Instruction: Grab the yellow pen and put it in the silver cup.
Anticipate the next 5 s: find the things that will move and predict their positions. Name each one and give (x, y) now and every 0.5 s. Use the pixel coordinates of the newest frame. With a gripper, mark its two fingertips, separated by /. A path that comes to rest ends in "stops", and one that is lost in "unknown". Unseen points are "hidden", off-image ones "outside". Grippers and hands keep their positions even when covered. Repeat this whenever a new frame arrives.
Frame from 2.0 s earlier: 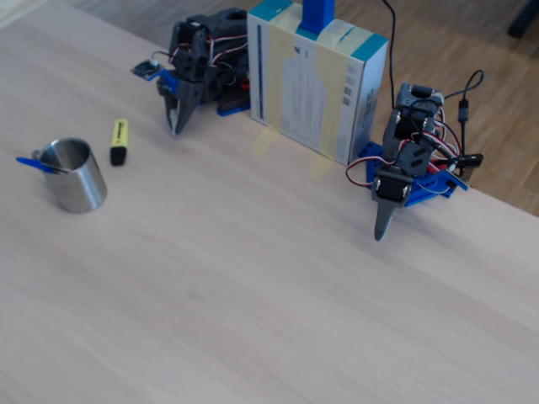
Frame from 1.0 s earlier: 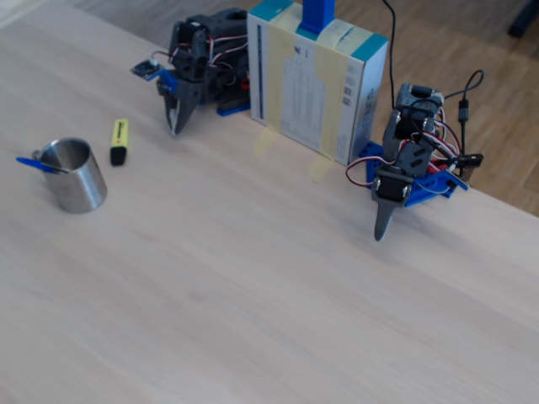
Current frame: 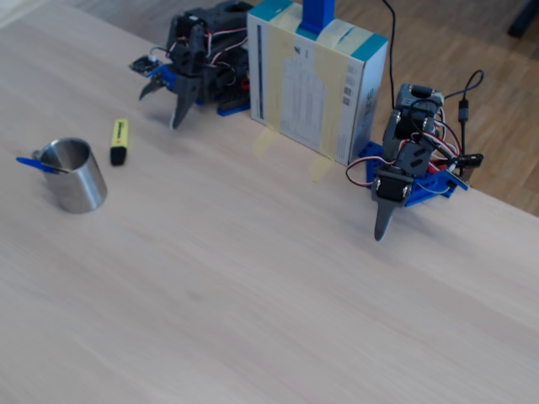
gripper: (165, 132)/(162, 120) (153, 118)/(147, 103) (148, 117)/(135, 101) (150, 127)/(128, 111) (155, 139)/(131, 125) (156, 143)/(135, 127) (148, 141)/(131, 124) (145, 143)/(129, 125) (144, 144)/(131, 125) (140, 143)/(128, 124) (137, 144)/(125, 125)

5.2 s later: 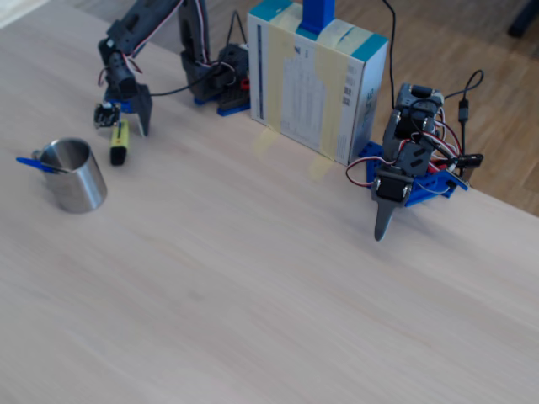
gripper: (137, 144)/(125, 125) (127, 147)/(116, 128) (124, 153)/(111, 134) (124, 158)/(111, 139) (125, 159)/(114, 144) (125, 159)/(115, 146) (126, 159)/(119, 148) (124, 160)/(117, 151) (124, 160)/(117, 151) (124, 160)/(119, 153) (125, 160)/(121, 154)

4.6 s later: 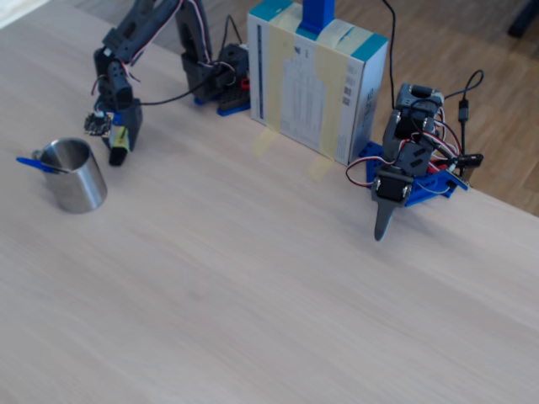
yellow highlighter pen: (120, 142) (120, 142) (120, 142) (123, 141) (126, 138) (129, 136) (140, 133) (141, 125) (134, 115) (128, 106) (118, 101)
gripper: (124, 160)/(120, 153) (125, 160)/(121, 154) (125, 160)/(121, 154) (125, 157)/(121, 151) (128, 155)/(124, 149) (128, 152)/(124, 146) (137, 146)/(134, 142) (138, 137)/(136, 137) (133, 121)/(130, 125) (122, 97)/(119, 105) (115, 91)/(112, 100)

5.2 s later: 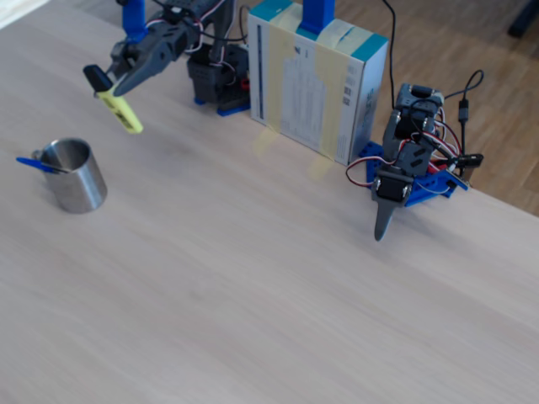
yellow highlighter pen: (112, 99) (83, 77) (67, 63) (53, 50) (47, 54) (45, 74) (46, 97) (40, 110) stops
gripper: (107, 90)/(103, 98) (77, 65)/(73, 74) (60, 54)/(55, 62) (44, 36)/(39, 43) (38, 38)/(33, 44) (35, 65)/(30, 70) (35, 91)/(33, 95) (28, 110)/(26, 113) (27, 115)/(26, 118) (28, 116)/(27, 119) (28, 108)/(26, 111)

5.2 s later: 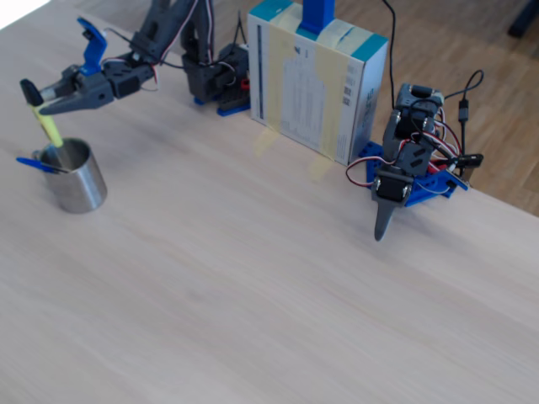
yellow highlighter pen: (41, 113) (48, 121) (46, 128) (52, 140) (57, 152) (59, 155) (59, 157) (60, 159) (61, 164) stops
gripper: (30, 109)/(28, 113) (37, 113)/(33, 117) (37, 124)/(33, 128) (42, 142)/(39, 145) (47, 155)/(46, 157) (50, 160)/(48, 162) (50, 160)/(48, 162) (50, 160)/(48, 162) (50, 160)/(46, 164) (51, 159)/(46, 165) (46, 146)/(39, 155)

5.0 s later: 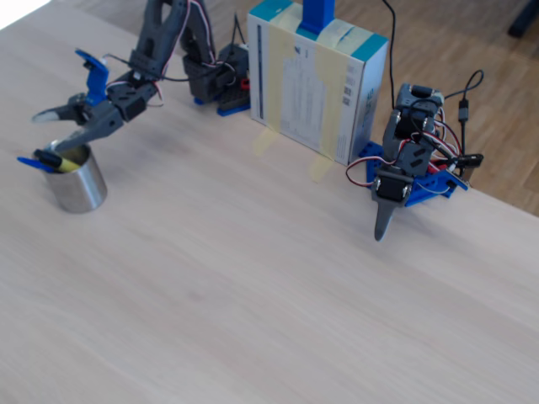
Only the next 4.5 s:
gripper: (46, 146)/(39, 155) (52, 123)/(41, 135) (63, 99)/(50, 114) (86, 96)/(73, 110) (102, 101)/(90, 115) (111, 106)/(100, 120) (122, 120)/(116, 129) (135, 131)/(132, 133) (149, 137)/(148, 134) (162, 140)/(162, 132)

